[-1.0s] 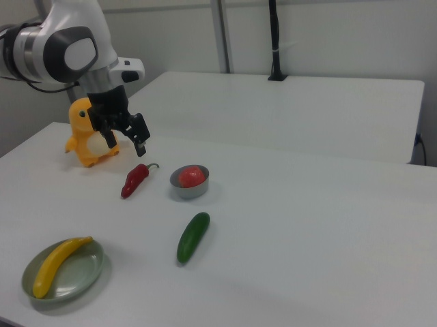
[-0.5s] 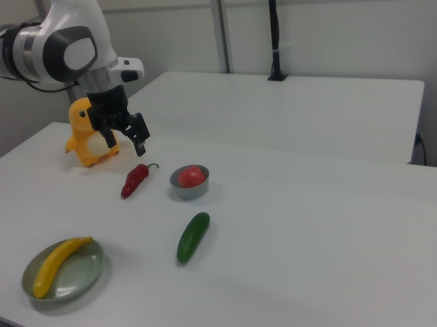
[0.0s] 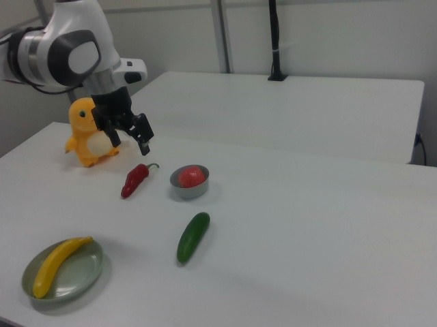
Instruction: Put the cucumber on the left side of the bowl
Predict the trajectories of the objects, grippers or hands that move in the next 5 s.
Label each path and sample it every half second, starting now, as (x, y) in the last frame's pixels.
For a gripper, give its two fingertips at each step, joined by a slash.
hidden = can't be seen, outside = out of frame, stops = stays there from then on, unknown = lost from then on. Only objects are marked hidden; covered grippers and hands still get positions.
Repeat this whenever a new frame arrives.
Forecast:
green cucumber: (193, 237) (193, 237) (193, 237) (193, 237) (193, 237) (193, 237) (193, 237) (190, 216) (184, 192) (170, 163) (160, 158)
gripper: (147, 153)/(121, 146) (159, 160)/(133, 153) (175, 177)/(148, 173) (194, 202)/(167, 197) (203, 221)/(177, 216) (205, 233)/(178, 229) (204, 239)/(185, 237) (203, 235)/(188, 234) (195, 193)/(181, 192) (182, 161)/(169, 159) (166, 158)/(154, 156)

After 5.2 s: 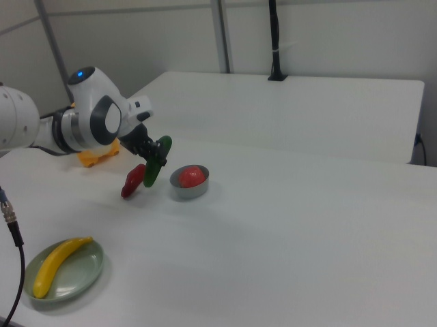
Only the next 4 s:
green cucumber: (157, 161) (157, 164) (157, 168) (158, 177) (159, 186) stops
gripper: (165, 164)/(153, 162) (161, 169)/(149, 168) (163, 171)/(151, 169) (167, 172)/(152, 170) (170, 170)/(147, 167) (168, 166)/(146, 164) (138, 160)/(116, 155) (142, 163)/(118, 155) (143, 169)/(120, 161)

